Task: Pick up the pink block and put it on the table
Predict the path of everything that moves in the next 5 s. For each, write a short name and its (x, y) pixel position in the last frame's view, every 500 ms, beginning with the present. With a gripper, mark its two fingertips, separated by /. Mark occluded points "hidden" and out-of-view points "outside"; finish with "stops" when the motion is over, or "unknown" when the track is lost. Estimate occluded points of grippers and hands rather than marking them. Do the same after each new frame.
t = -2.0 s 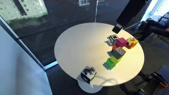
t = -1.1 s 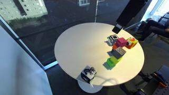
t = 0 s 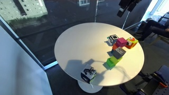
gripper: (129, 12)/(120, 17) (134, 11)/(124, 15) (134, 17)/(124, 20) (132, 18)/(122, 20) (132, 17)/(121, 20) (132, 19)/(121, 21) (130, 25)/(120, 28) (130, 32)/(120, 35) (128, 36)/(119, 38) (126, 38)/(117, 41) (124, 40)/(117, 43)

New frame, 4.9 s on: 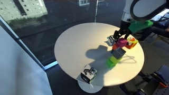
pink block: (121, 43) (121, 42) (120, 39) (118, 36) (115, 36) (112, 39) (111, 41) (110, 44) (107, 45) stops
gripper: (125, 39)/(116, 42) (123, 42)/(118, 43) (123, 39)/(117, 41) (121, 35)/(115, 37) (117, 35)/(112, 36) (114, 38)/(109, 39) (113, 41)/(108, 42) (112, 43)/(107, 44) (112, 42)/(106, 44) (113, 40)/(105, 43) (116, 36)/(107, 39)

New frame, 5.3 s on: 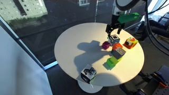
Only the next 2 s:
gripper: (118, 34)/(109, 37) (127, 31)/(118, 34) (135, 27)/(126, 31) (141, 23)/(132, 27) (142, 21)/(132, 25)

